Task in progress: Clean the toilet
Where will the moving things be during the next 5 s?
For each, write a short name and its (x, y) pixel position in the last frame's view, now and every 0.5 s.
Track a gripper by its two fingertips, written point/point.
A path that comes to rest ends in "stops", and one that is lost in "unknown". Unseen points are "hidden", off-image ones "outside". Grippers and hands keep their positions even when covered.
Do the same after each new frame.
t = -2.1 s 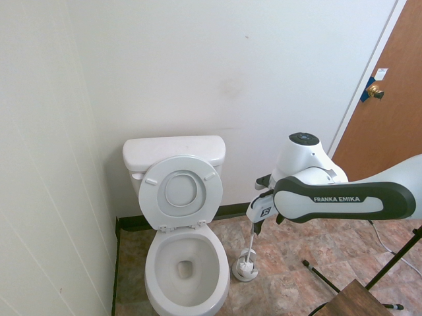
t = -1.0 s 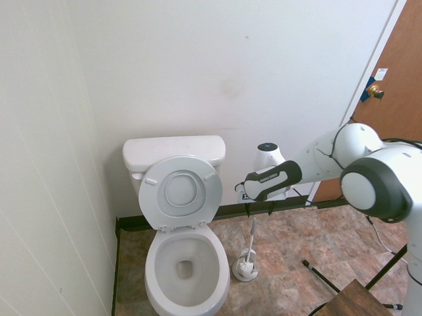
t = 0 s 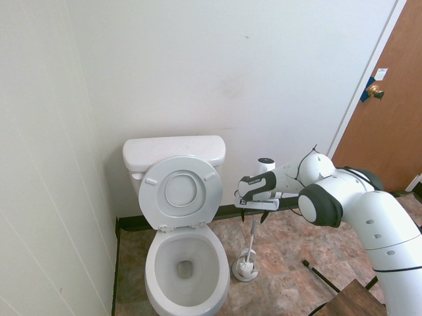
white toilet brush: (249, 250) (249, 250) (249, 250) (249, 250) (249, 249) (251, 249) (254, 253) (258, 254) (262, 241) (255, 228) (232, 236)
robot gripper: (243, 223)/(260, 224) (245, 226)/(262, 227) (245, 227)/(260, 228) (245, 226)/(258, 228) (249, 226)/(256, 227) (253, 226)/(257, 226) (260, 232)/(265, 233) (267, 235)/(272, 235) (272, 218)/(276, 219) (265, 203)/(270, 203) (243, 209)/(248, 209)

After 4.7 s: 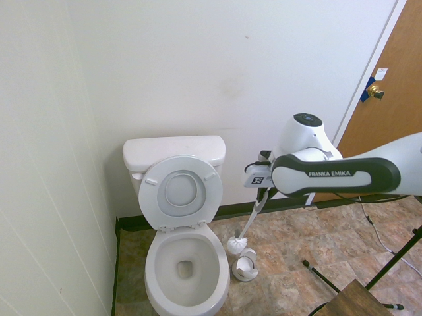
white toilet brush: (247, 226) (219, 245) (198, 246) (183, 244) (178, 245) (173, 249) (172, 261) (187, 276) (209, 267) (202, 256) (194, 246)
robot gripper: (258, 202)/(263, 202) (230, 215)/(235, 214) (204, 221)/(209, 221) (185, 220)/(190, 220) (178, 221)/(183, 221) (171, 226)/(176, 226) (170, 240)/(175, 240) (187, 254)/(191, 254) (213, 243)/(217, 243) (205, 230)/(210, 230) (198, 217)/(202, 217)

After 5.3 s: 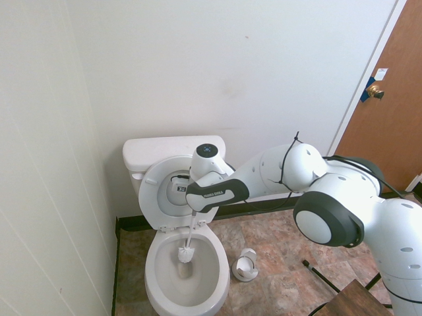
white toilet brush: (189, 238) (180, 242) (198, 230) (234, 203) (267, 201) (268, 213) (264, 231) (263, 234) (263, 238) (259, 242) (254, 247)
robot gripper: (193, 209)/(197, 209) (182, 212)/(187, 212) (202, 198)/(207, 198) (245, 171)/(250, 171) (279, 175)/(284, 176) (275, 190)/(280, 192) (269, 208)/(274, 209) (268, 213)/(273, 215) (267, 219)/(272, 220) (263, 222)/(268, 223) (259, 224)/(263, 226)

